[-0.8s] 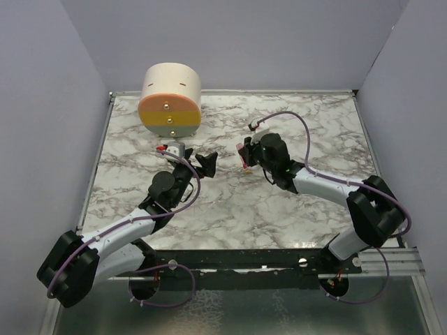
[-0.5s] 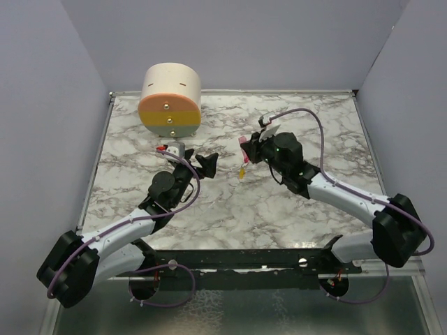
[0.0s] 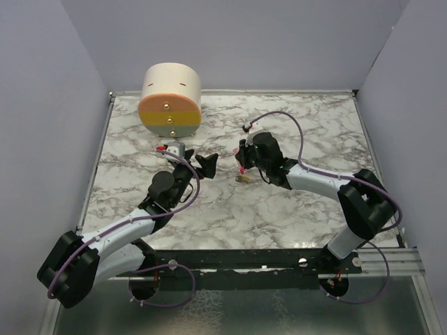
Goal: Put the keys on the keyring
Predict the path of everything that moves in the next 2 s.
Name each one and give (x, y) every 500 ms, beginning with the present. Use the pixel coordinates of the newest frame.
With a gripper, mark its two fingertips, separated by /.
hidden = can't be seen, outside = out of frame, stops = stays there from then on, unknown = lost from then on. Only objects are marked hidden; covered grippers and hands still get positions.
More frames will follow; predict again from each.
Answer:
pink strap keyring with yellow key: (242, 167) (235, 156) (232, 153) stops
robot's right gripper: (236, 155)/(238, 155) (229, 140)/(234, 139) (242, 133)/(253, 131) (274, 151)/(291, 154) (284, 159)/(301, 163)

